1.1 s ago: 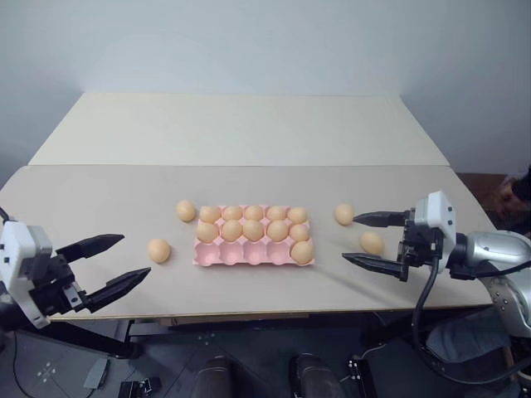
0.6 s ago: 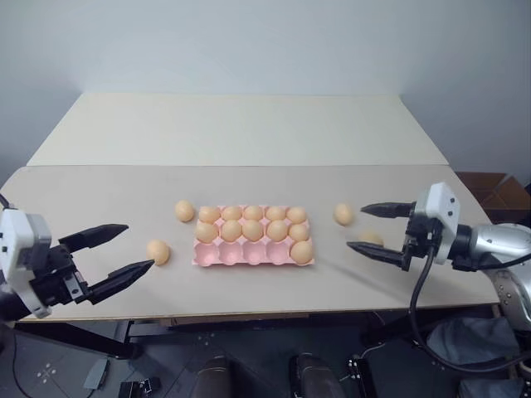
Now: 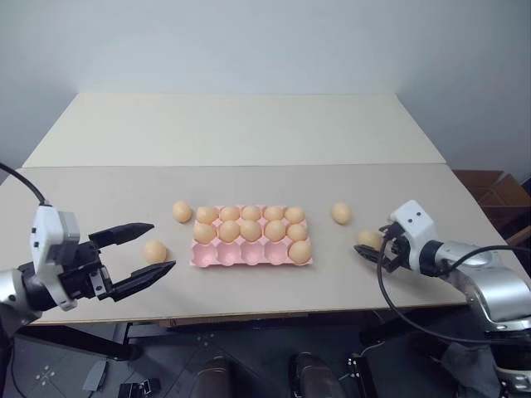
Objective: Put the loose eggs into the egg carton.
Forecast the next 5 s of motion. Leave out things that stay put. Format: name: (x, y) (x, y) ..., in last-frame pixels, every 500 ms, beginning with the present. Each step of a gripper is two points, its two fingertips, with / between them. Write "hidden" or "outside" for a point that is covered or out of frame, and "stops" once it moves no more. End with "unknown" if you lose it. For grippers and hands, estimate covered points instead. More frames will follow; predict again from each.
brown egg: (369, 241) (330, 242) (283, 244) (275, 249) stops
brown egg: (342, 213) (342, 213) (342, 213) (342, 213) (342, 213) (342, 213) (310, 226) (278, 240) (253, 250) stops
left gripper: (154, 226)/(176, 262) (155, 226)/(177, 263) (156, 226)/(177, 262) (150, 227)/(172, 263) (140, 228)/(163, 261) (135, 227)/(158, 259) (136, 228)/(159, 260) (136, 230)/(160, 262) (127, 230)/(153, 260) (133, 236)/(159, 256) (139, 242)/(166, 253)
right gripper: (378, 230)/(353, 247) (338, 232)/(318, 249) (288, 233)/(271, 251) (298, 223)/(280, 244) (330, 208)/(309, 228) (350, 202)/(327, 216) (328, 202)/(306, 221) (306, 202)/(285, 226) (315, 196)/(294, 222) (329, 206)/(310, 235) (343, 215)/(327, 247)

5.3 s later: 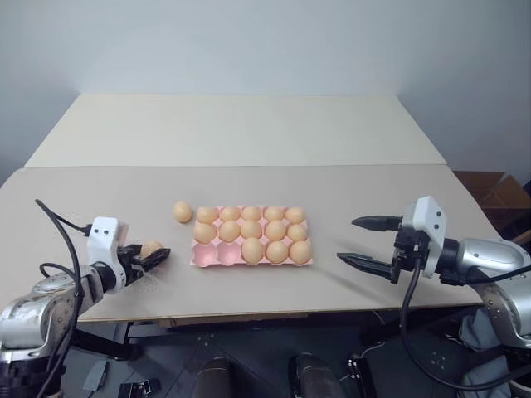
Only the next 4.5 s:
brown egg: (152, 252) (170, 251) (199, 251) (227, 252) stops
brown egg: (183, 211) (183, 211) (183, 211) (183, 211) (183, 211) (183, 211) (185, 211) (181, 211) (189, 224) (200, 240)
left gripper: (143, 246)/(170, 250) (144, 236)/(171, 245) (151, 223)/(177, 240) (158, 211)/(184, 235) (117, 243)/(149, 265) (146, 210)/(178, 217) (168, 201)/(198, 201) (169, 206)/(194, 207) (184, 216)/(203, 225) (204, 227)/(217, 245)

